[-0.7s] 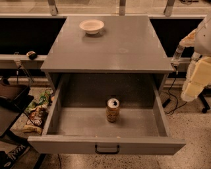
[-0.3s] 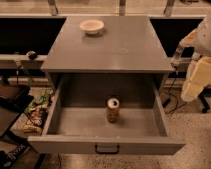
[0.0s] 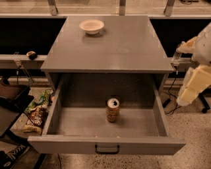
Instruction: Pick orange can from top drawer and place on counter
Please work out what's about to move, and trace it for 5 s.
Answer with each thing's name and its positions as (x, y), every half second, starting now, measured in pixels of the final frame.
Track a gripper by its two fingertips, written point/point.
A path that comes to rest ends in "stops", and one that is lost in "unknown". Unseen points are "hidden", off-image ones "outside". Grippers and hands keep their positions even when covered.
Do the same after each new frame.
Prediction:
orange soda can: (113, 110) (113, 110) (113, 110) (113, 110) (113, 110) (113, 110) (113, 110) (110, 110) (111, 103) (116, 88) (127, 62)
robot gripper: (181, 103)/(179, 49) (166, 118)/(169, 73) (154, 122)/(160, 82) (144, 122)/(150, 82) (129, 119)/(135, 83) (116, 118)/(122, 87) (111, 121)/(117, 95) (106, 117)/(111, 100) (106, 108)/(110, 94) (111, 93)/(115, 79) (121, 66)/(125, 52)

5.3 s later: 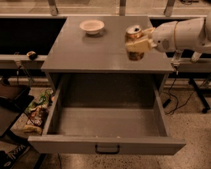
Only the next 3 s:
orange soda can: (135, 43) (136, 37) (134, 42) stops
robot gripper: (127, 47)/(132, 34) (128, 39)/(132, 31) (128, 43)/(131, 36) (128, 43)/(132, 36) (128, 43)/(132, 36) (126, 46)/(138, 29) (130, 46)/(152, 21)

